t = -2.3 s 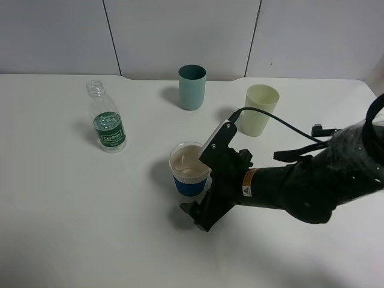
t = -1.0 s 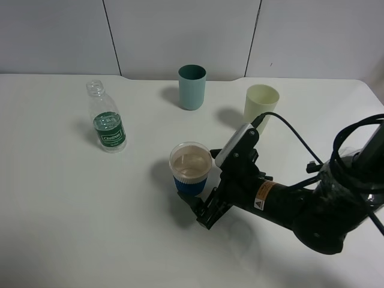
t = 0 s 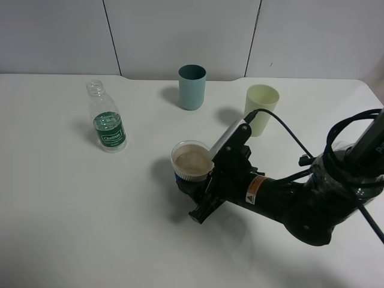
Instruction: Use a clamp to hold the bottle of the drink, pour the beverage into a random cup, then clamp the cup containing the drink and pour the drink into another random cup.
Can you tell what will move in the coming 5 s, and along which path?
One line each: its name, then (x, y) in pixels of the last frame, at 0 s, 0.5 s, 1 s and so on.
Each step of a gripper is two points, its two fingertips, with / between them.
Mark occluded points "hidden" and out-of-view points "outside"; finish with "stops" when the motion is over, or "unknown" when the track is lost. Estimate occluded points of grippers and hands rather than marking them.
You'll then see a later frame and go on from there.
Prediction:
clear cup with blue sleeve: (192, 167) (197, 159) (202, 151) (215, 136) (241, 115) (260, 93) (270, 69) (286, 56) (296, 57) (306, 58) (307, 60)
black robot gripper: (179, 184)/(201, 161) (183, 174)/(205, 152) (187, 165)/(209, 144) (197, 148)/(220, 129) (219, 126)/(242, 109) (239, 101)/(261, 88) (252, 74)/(272, 64) (268, 59)/(287, 50) (278, 59)/(297, 51) (289, 59)/(307, 51) (289, 63)/(309, 52)

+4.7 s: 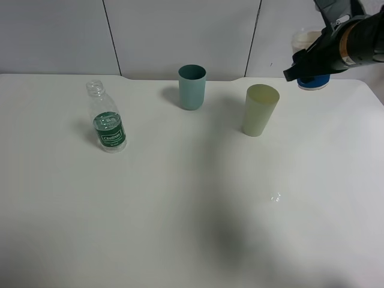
clear cup with blue sleeve: (311, 59) (303, 62) (301, 59) (302, 58) (305, 56) (308, 55) (308, 51) (308, 49) (308, 47) stops
black robot gripper: (293, 59)/(312, 51) (285, 67)/(306, 52) (284, 68)/(304, 50) (286, 71)/(304, 47) (289, 72)/(305, 44) (292, 74)/(307, 42) (295, 74)/(307, 37) (296, 75)/(307, 35) (297, 75)/(307, 32) (299, 75)/(306, 30) (301, 75)/(306, 28)

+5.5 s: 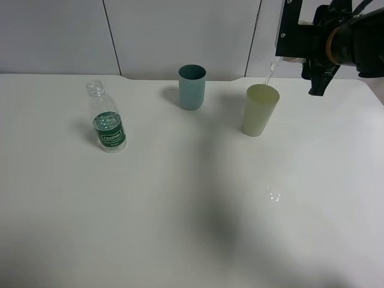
clear cup with blue sleeve: (309, 43) (309, 44) (308, 45) (307, 46) (306, 47) (306, 47) (278, 35) (249, 23) (212, 12) (192, 54) (179, 92)
black robot gripper: (303, 74)/(306, 26) (306, 75)/(306, 26) (308, 76)/(305, 25) (311, 77)/(304, 24) (314, 77)/(302, 23) (316, 77)/(301, 23) (279, 54)/(276, 18) (241, 30)/(251, 13) (197, 12)/(217, 7) (176, 59)/(196, 50) (164, 101)/(183, 88)

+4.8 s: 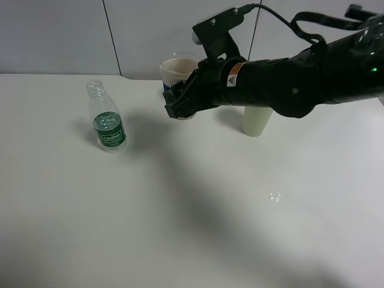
clear cup with blue sleeve: (181, 86) (176, 104) (171, 122) (167, 130) (164, 131) stops
black robot gripper: (164, 95)/(184, 82) (162, 114)/(180, 100) (159, 134)/(177, 118) (157, 142)/(174, 126) (154, 143)/(172, 128) (152, 143)/(171, 128) (150, 142)/(172, 124) (148, 132)/(176, 107) (160, 85)/(192, 66) (238, 45)/(266, 30) (309, 27)/(334, 9)

